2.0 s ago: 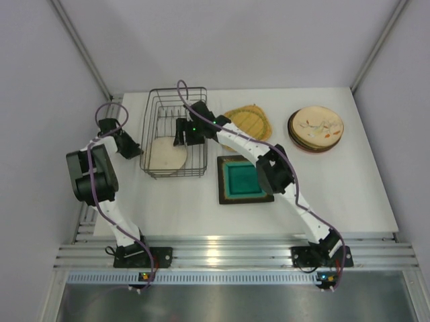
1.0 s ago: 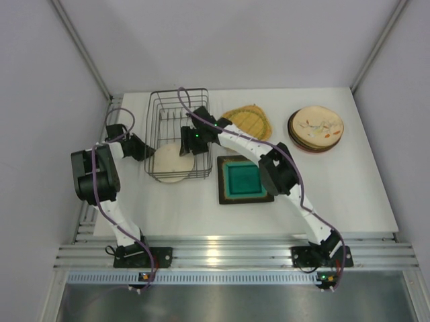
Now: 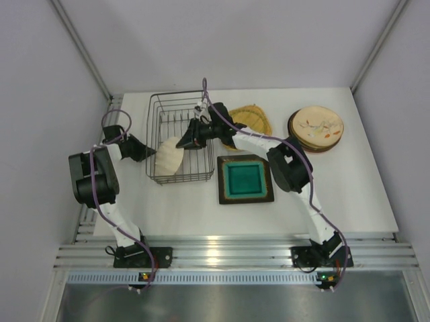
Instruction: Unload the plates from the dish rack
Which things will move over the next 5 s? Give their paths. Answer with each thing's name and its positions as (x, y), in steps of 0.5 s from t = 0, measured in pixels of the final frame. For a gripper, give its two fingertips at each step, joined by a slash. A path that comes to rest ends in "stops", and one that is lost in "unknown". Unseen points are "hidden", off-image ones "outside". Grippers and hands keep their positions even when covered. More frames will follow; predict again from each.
wire dish rack: (179, 137) (180, 137) (183, 137) (189, 136) (190, 136) (190, 136) (190, 136) (190, 136) (189, 136) stops
round woven orange plate with cream underside: (169, 157) (173, 151) (198, 132) (236, 103) (247, 111) (251, 123) (248, 125) (244, 125) (243, 126) stops
robot's left gripper: (156, 151)/(156, 151) (156, 151)/(156, 151) (150, 149)/(150, 149) (133, 145)/(133, 145) (129, 131)/(129, 131) (130, 126)/(130, 126) (131, 128)/(131, 128) (133, 128)/(133, 128) (134, 128)/(134, 128) (135, 127)/(135, 127) (138, 122)/(138, 122)
robot's right gripper: (176, 147)/(178, 149) (178, 149)/(178, 149) (203, 123)/(203, 124) (237, 101)/(237, 100) (257, 114)/(258, 114) (246, 128)/(247, 128) (244, 138)/(245, 138) (240, 137)/(240, 136) (233, 141)/(239, 130) (239, 113)/(240, 113) (221, 147)/(221, 147)

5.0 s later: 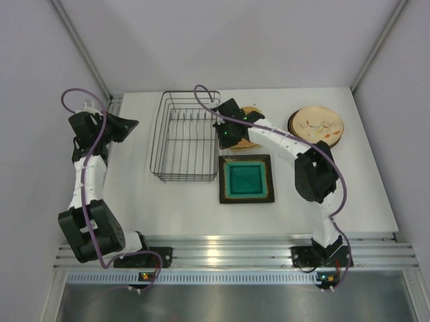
wire dish rack: (186, 136) (162, 134) (162, 134) (162, 134) (161, 134) (150, 131) (154, 130) (155, 129) (160, 126) (142, 130) (139, 130)
robot's left gripper: (138, 122)/(138, 122) (141, 121)/(141, 121) (196, 108)/(196, 108) (223, 125)/(223, 125) (215, 136)/(215, 136) (203, 133)/(203, 133) (216, 129)/(216, 129) (216, 129)/(216, 129) (216, 126)/(216, 126) (196, 133)/(196, 133) (194, 131)/(196, 131)
robot's right gripper: (221, 147)/(221, 147) (191, 137)/(191, 137) (211, 124)/(213, 124) (242, 128)/(242, 127) (236, 151)/(236, 151) (229, 150)/(229, 150) (233, 151)/(233, 151) (251, 156)/(251, 156) (253, 141)/(253, 141) (253, 150)/(253, 150) (262, 142)/(262, 142)

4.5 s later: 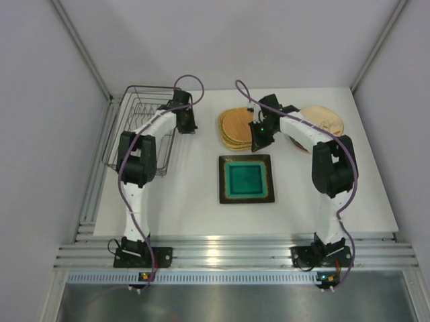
round woven orange plate with cream underside: (243, 125) (243, 125) (243, 125) (243, 125) (243, 125) (242, 125) (242, 124) (240, 123) (240, 141) (246, 158) (251, 176)
stack of yellow woven trays: (243, 129) (243, 129) (244, 129) (244, 129) (244, 129) (240, 129) (240, 129) (238, 128) (238, 146) (243, 162) (247, 180)
square teal plate with dark rim: (246, 179) (246, 179) (246, 179) (246, 179) (246, 179) (246, 179) (246, 179) (246, 179) (246, 179) (247, 183) (251, 188)
robot's left gripper: (194, 133)/(194, 133) (195, 132)/(197, 131) (208, 128)/(219, 120) (216, 133)/(225, 123) (224, 134)/(233, 124) (223, 134)/(228, 126) (223, 133)/(228, 126) (222, 131)/(228, 124) (218, 149)/(226, 143) (223, 171)/(233, 167) (228, 185)/(238, 182)
robot's right gripper: (253, 151)/(253, 151) (263, 142)/(263, 142) (264, 122)/(280, 125) (258, 120)/(273, 125) (254, 122)/(267, 127) (254, 127)/(258, 130) (254, 125)/(258, 129) (254, 122)/(259, 126) (252, 140)/(258, 144) (256, 165)/(265, 167) (259, 175)/(268, 176)

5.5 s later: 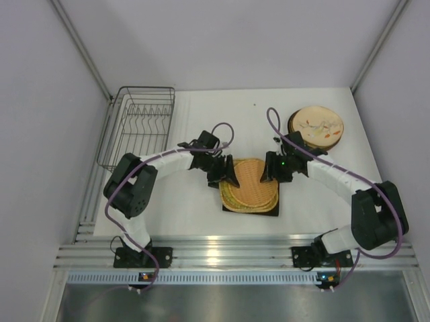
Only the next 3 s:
robot's left gripper: (229, 190)/(239, 186) (226, 183)/(244, 182) (223, 171)/(243, 172) (215, 156)/(222, 156) (209, 188)/(209, 188) (227, 186)/(227, 186) (213, 173)/(223, 175)
robot's right gripper: (261, 181)/(271, 181) (260, 177)/(270, 177) (259, 179)/(275, 180) (271, 173)/(290, 174) (291, 175)/(291, 175) (287, 183)/(287, 183) (288, 176)/(295, 176)

